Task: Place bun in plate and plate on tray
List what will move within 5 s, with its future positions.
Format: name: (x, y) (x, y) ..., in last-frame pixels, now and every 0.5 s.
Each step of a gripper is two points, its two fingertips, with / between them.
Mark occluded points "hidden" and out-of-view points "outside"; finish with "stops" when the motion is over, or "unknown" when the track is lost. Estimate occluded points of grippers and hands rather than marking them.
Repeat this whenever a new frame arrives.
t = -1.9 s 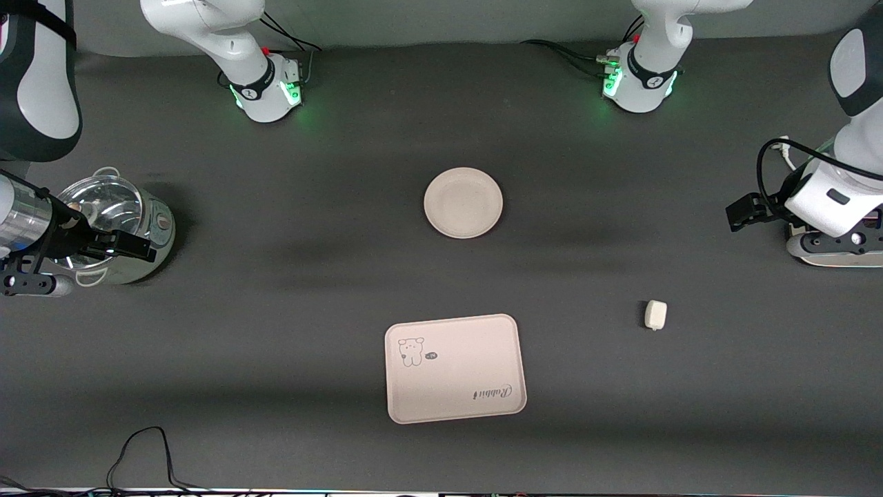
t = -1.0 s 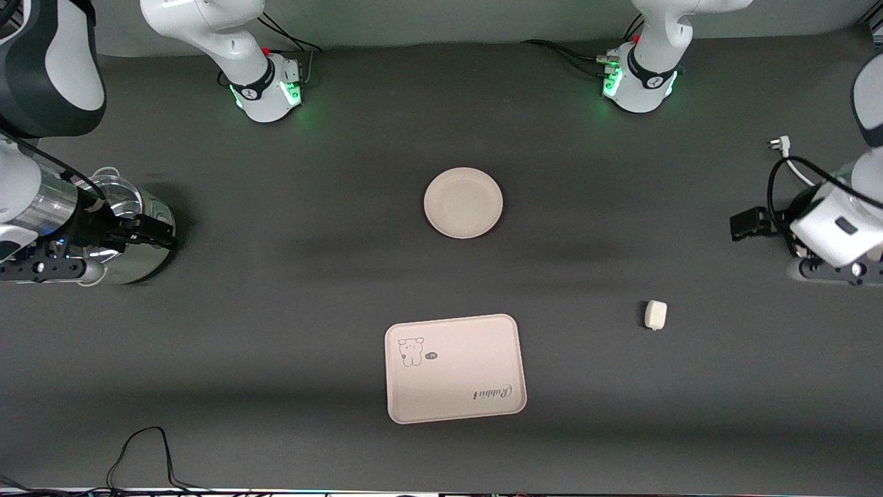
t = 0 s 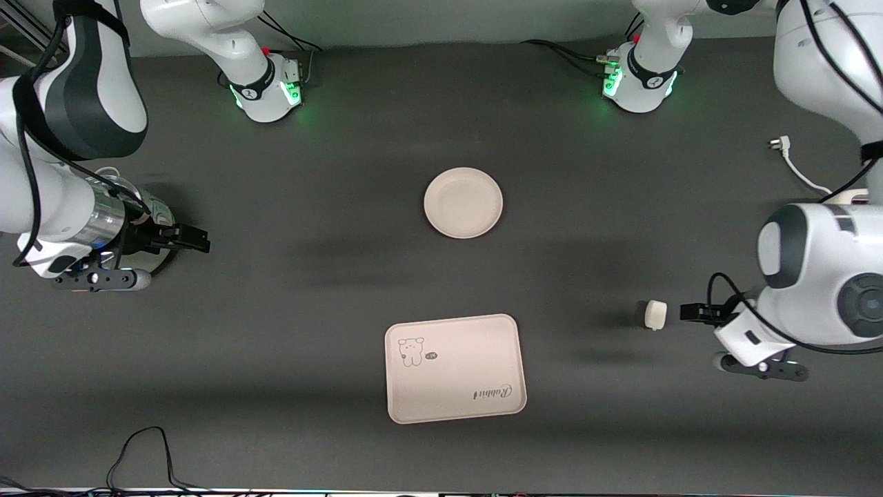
small white bun: (655, 315) (655, 315) (655, 315) (655, 315) (662, 301) (692, 251) (711, 220) hidden hidden hidden hidden
robot's left gripper: (688, 316)/(735, 321) (647, 313)/(686, 317) (633, 309)/(670, 314) (640, 311)/(660, 314) (650, 307)/(656, 308) (683, 256)/(692, 258) (711, 195)/(722, 196) (667, 181)/(678, 181) (542, 190)/(553, 189) (478, 207)/(487, 206) (454, 200)/(463, 199)
robot's right gripper: (160, 249)/(206, 248) (169, 252)/(214, 251) (188, 256)/(229, 256) (210, 259)/(248, 260) (225, 255)/(262, 256) (239, 252)/(277, 251) (248, 255)/(284, 254) (259, 255)/(296, 255) (297, 252)/(333, 249) (309, 247)/(344, 245) (337, 242)/(370, 239)

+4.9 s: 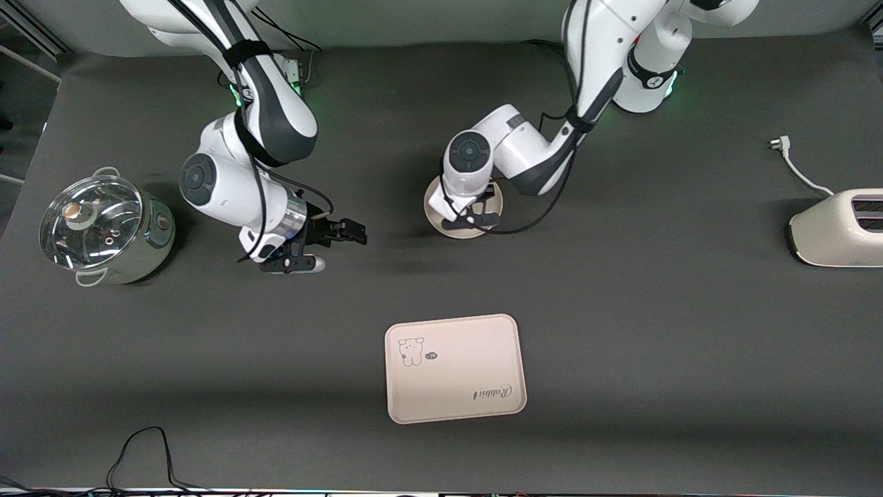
small white bun: hidden hidden hidden (458, 199) (458, 199) (455, 202) (450, 247) (447, 313) (451, 361) (452, 360) (445, 369)
round beige plate: (464, 203) (464, 203) (464, 203) (464, 203) (464, 203) (461, 207) (455, 254) (451, 326) (453, 384) stops
robot's left gripper: (458, 203)/(467, 202) (452, 200)/(468, 198) (447, 208)/(481, 203) (519, 241)/(560, 233) (633, 238)/(682, 233) (700, 227)/(751, 222) (702, 212)/(756, 208) (708, 211)/(763, 207) stops
robot's right gripper: (332, 243)/(365, 241) (361, 234)/(394, 229) (392, 226)/(424, 219) (399, 220)/(430, 213) (415, 210)/(434, 205) (422, 211)/(424, 210) (413, 238)/(415, 238) (402, 326)/(404, 326) (410, 372)/(412, 372) (402, 374)/(419, 375) (355, 358)/(393, 358)

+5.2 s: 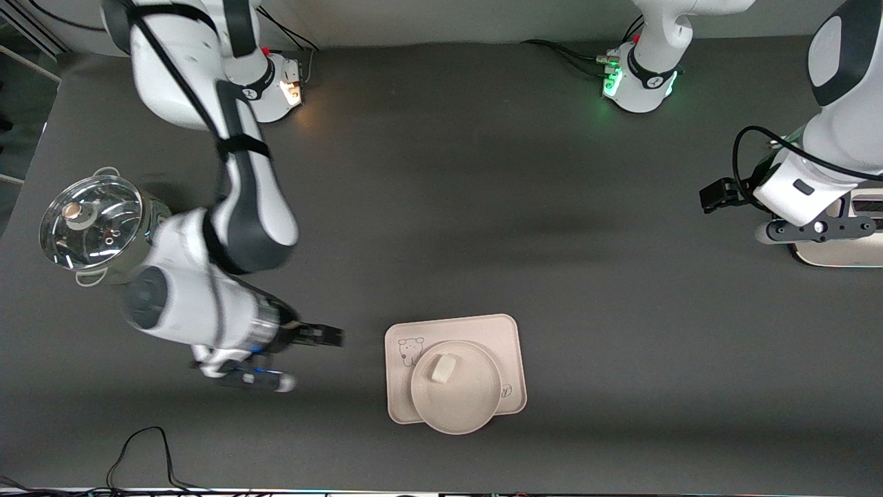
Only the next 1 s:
robot's left gripper: (708, 209)/(763, 205) (707, 203)/(762, 199) (718, 190)/(775, 186)
robot's right gripper: (298, 339)/(338, 342) (147, 260)/(193, 267) (127, 206)/(173, 210)

